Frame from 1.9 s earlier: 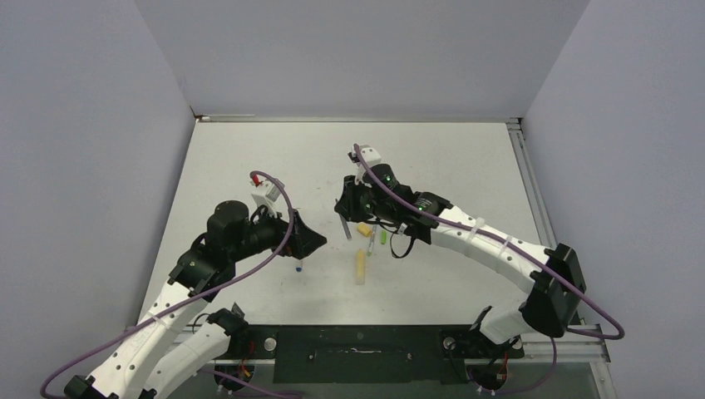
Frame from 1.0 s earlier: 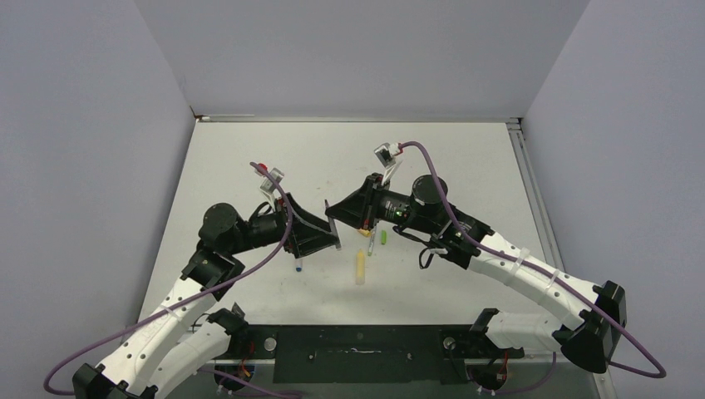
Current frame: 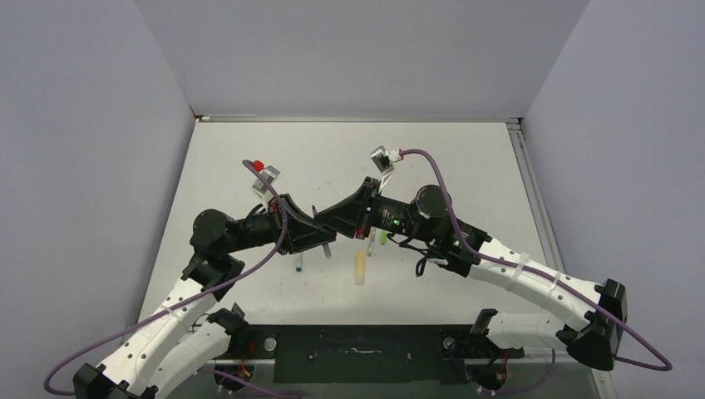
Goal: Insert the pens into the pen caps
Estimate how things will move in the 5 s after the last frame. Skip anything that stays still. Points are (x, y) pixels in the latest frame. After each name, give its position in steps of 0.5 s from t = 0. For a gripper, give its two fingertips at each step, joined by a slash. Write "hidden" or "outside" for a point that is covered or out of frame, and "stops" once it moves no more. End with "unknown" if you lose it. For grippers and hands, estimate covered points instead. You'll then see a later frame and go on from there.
purple pen: (322, 233) (320, 235) (317, 244) (312, 253) (310, 255) (310, 256) (310, 255) (310, 255) (311, 254) (315, 254) (320, 250)
robot's left gripper: (335, 234)/(335, 235) (333, 237)/(334, 238) (326, 249)/(327, 249) (321, 256)/(322, 257) (320, 257)/(321, 258) (320, 258)/(321, 259) (320, 257)/(321, 258) (320, 257)/(321, 258) (322, 257)/(322, 258) (324, 257)/(325, 258) (330, 255)/(331, 256)
robot's right gripper: (316, 217)/(316, 216) (317, 218)/(323, 211) (334, 194)/(350, 189) (336, 203)/(353, 199) (343, 204)/(358, 203) (349, 206)/(360, 206) (347, 203)/(354, 203) (349, 203)/(352, 203) (351, 204)/(354, 204) (352, 181)/(355, 181) (338, 188)/(340, 187)

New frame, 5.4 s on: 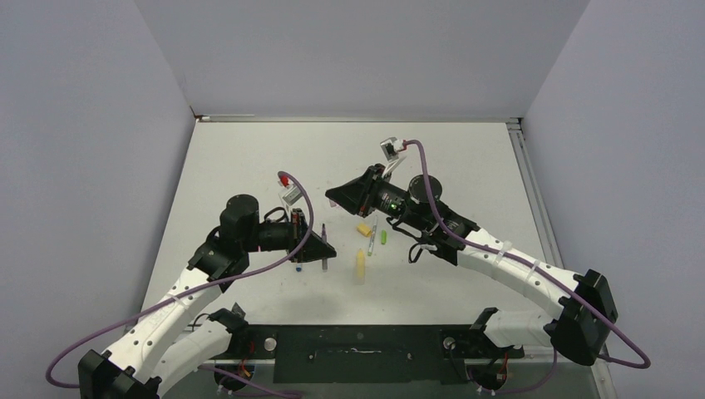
light purple pen cap: (332, 202) (322, 215) (321, 217) (319, 219) (319, 221) (319, 222) (318, 223) (319, 226) (320, 227) (319, 221) (318, 219)
robot's right gripper: (328, 192)/(329, 192) (316, 206)/(317, 205) (316, 207)/(317, 206) (314, 208)/(315, 207) (314, 210)/(316, 209) (315, 212)/(317, 210) (313, 213)/(315, 212) (315, 219)/(317, 217) (317, 222)/(319, 220) (318, 224)/(320, 222) (316, 241)/(327, 228)

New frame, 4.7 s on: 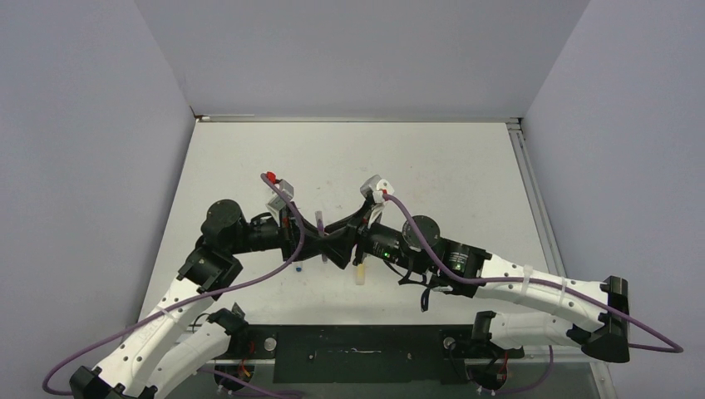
robot's right gripper: (314, 240)/(323, 229) (321, 223)/(333, 210) (309, 222)/(319, 213) (304, 226)/(312, 218) (307, 223)/(309, 221) (309, 222)/(311, 220) (312, 221)/(315, 219) stops

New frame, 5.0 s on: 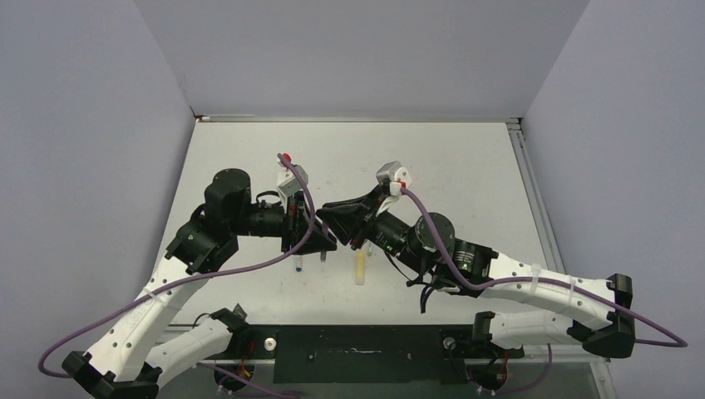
light purple pen cap: hidden hidden (312, 226) (311, 226) hidden hidden hidden hidden (325, 235) stops
robot's left gripper: (336, 240)/(337, 242) (331, 254)/(332, 255) (328, 251)/(328, 252) (327, 244)/(328, 245) (324, 247)/(325, 247) (322, 247)/(324, 247) (318, 252)/(323, 252) (314, 245)/(327, 245) (308, 234)/(323, 235) (294, 236)/(311, 239) (291, 235)/(308, 239)
robot's right gripper: (316, 215)/(319, 213) (308, 227)/(310, 225) (305, 241)/(318, 229) (332, 218)/(351, 209) (364, 223)/(384, 216) (383, 233)/(401, 228) (386, 238)/(405, 234) (381, 242)/(404, 237) (367, 255)/(389, 250) (354, 260)/(375, 256) (349, 256)/(365, 255)

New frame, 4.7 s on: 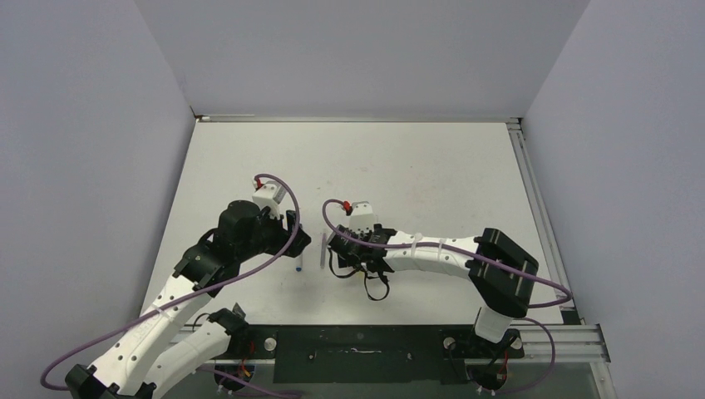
yellow highlighter: (360, 267) (360, 267) (360, 267) (359, 263) (353, 251) (344, 239) (337, 233) (332, 230) (332, 230) (321, 229) (309, 228)
robot's left gripper: (292, 235)/(309, 238) (291, 235)/(308, 239) (291, 234)/(308, 239) (293, 238)/(310, 242) (305, 246)/(322, 250) (321, 247)/(335, 248) (330, 241)/(341, 240) (338, 236)/(342, 235) (342, 235)/(343, 235) (331, 237)/(332, 237) (314, 236)/(316, 236)
robot's right gripper: (348, 256)/(368, 254) (350, 256)/(366, 256) (355, 256)/(361, 256) (356, 255)/(363, 255) (348, 233)/(354, 234) (338, 218)/(345, 218) (330, 216)/(337, 216) (327, 215)/(335, 215) (327, 215)/(334, 216) (335, 210)/(352, 210) (355, 207)/(376, 202)

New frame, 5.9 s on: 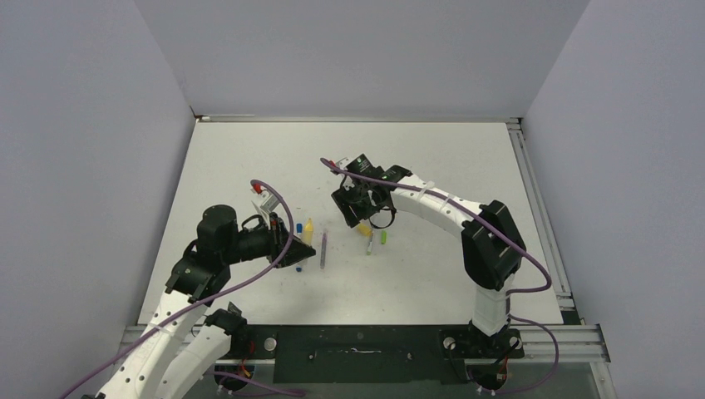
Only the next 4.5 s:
yellow highlighter cap: (363, 229) (363, 229) (364, 230) (362, 225) (359, 218) hidden (325, 210) (318, 212) (317, 213) hidden
robot's right gripper: (349, 223)/(363, 213) (352, 232)/(364, 223) (359, 229)/(364, 225) (358, 226)/(363, 223) (345, 205)/(351, 203) (336, 196)/(342, 196) (320, 201)/(327, 201) (319, 198)/(326, 198) (317, 201)/(323, 202) (316, 204)/(323, 204)

